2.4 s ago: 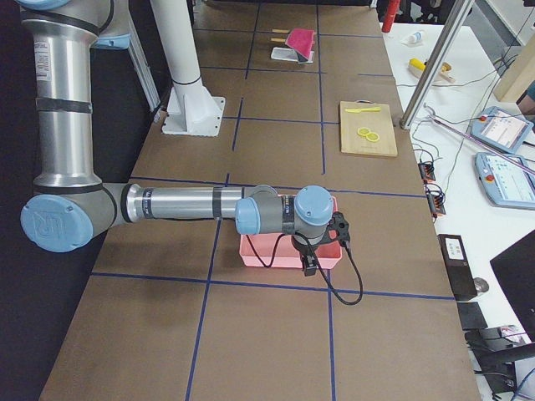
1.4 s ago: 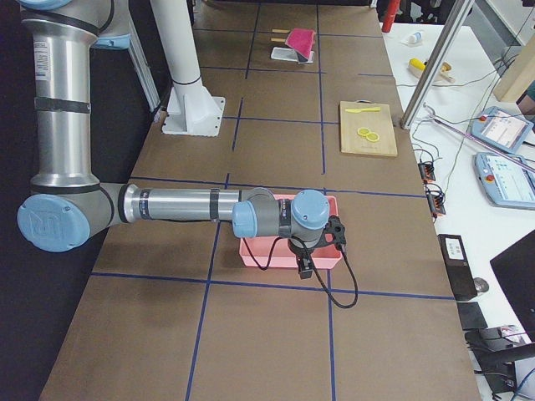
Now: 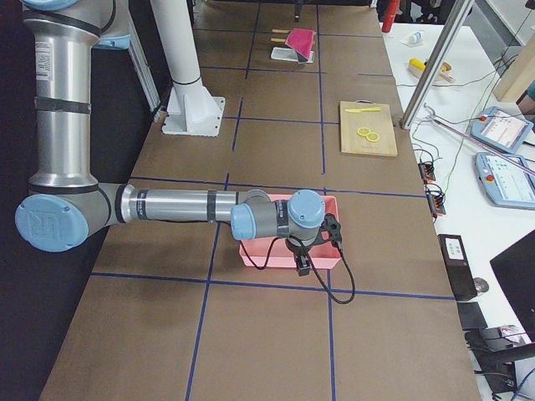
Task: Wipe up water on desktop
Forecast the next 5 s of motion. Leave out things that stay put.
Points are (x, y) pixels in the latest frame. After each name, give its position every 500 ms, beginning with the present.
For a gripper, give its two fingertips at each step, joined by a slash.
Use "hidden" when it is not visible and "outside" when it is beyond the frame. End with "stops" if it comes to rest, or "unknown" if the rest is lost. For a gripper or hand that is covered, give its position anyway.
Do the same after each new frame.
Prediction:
pink cloth: (301, 43) (301, 43) (301, 43) (302, 42) (302, 42) (303, 45) (303, 52) (302, 67) (300, 88) (297, 101) (293, 110)
left gripper: (304, 276)/(303, 271) (303, 275)/(302, 270) (303, 275)/(302, 270) (303, 274)/(302, 269) (303, 274)/(302, 269) (304, 259)/(303, 255) (306, 232)/(305, 228) (305, 195)/(305, 191) (303, 150)/(303, 146) (291, 130)/(293, 126) (281, 116)/(284, 112)
right gripper: (297, 22)/(297, 18) (300, 27)/(300, 24) (303, 33)/(303, 30) (303, 32)/(303, 29) (304, 31)/(304, 29) (304, 33)/(304, 32) (305, 40)/(305, 38) (304, 54)/(304, 53) (301, 74)/(302, 72) (297, 87)/(299, 85) (293, 96)/(295, 94)

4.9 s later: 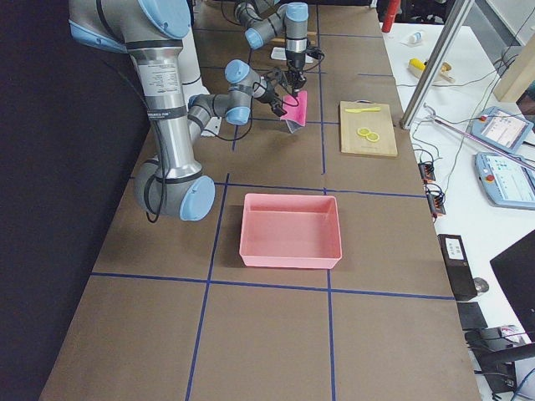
pink cloth: (294, 110) (291, 111) (287, 111) (285, 112) (284, 113) (278, 123) (272, 132) (273, 129) (278, 137) (282, 151) (284, 137)
left gripper: (281, 116)/(284, 112) (279, 114)/(283, 110) (278, 112)/(282, 109) (277, 112)/(281, 109) (276, 112)/(279, 109) (271, 121)/(273, 119) (266, 130)/(268, 129) (267, 127)/(269, 126) (272, 134)/(274, 133) (275, 148)/(278, 147) (278, 133)/(281, 133)
right gripper: (294, 96)/(296, 94) (291, 96)/(292, 95) (287, 97)/(288, 95) (287, 97)/(286, 94) (289, 95)/(285, 92) (301, 76)/(297, 73) (313, 57)/(310, 54) (323, 41)/(320, 38) (325, 30)/(323, 26) (323, 21)/(321, 18) (322, 15)/(320, 12)

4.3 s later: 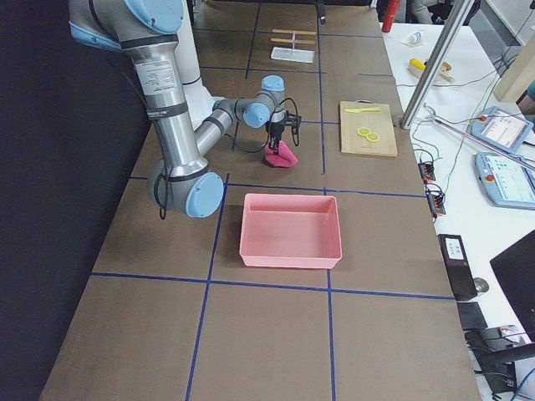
pink cloth: (281, 156) (283, 142) (284, 137) (284, 150) (283, 162) (285, 195) (286, 229) (289, 238) (288, 242) stops
left gripper: (274, 153)/(277, 152) (277, 138)/(280, 138) (279, 133)/(281, 132) (278, 145)/(280, 143) (278, 156)/(279, 155) (280, 190)/(281, 188) (284, 224)/(284, 222) (286, 234)/(286, 231) (291, 241)/(291, 238) (297, 248)/(297, 243) (303, 258)/(302, 252)
right gripper: (324, 23)/(322, 20) (323, 17)/(321, 14) (322, 13)/(320, 9) (321, 11)/(319, 8) (320, 9)/(319, 6) (318, 7)/(317, 4) (316, 5)/(315, 2) (315, 5)/(314, 2) outside outside outside

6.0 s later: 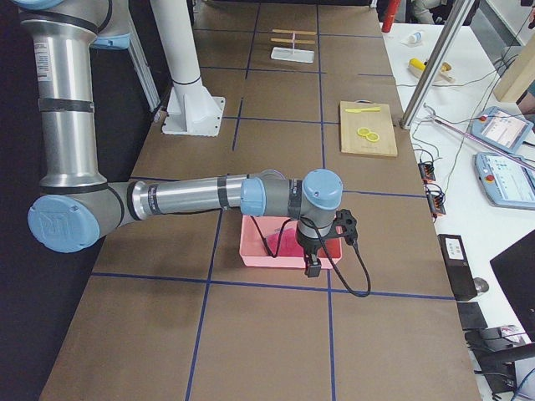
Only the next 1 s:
left gripper: (313, 277)/(313, 272) (302, 277)/(302, 272) (291, 277)/(291, 272)

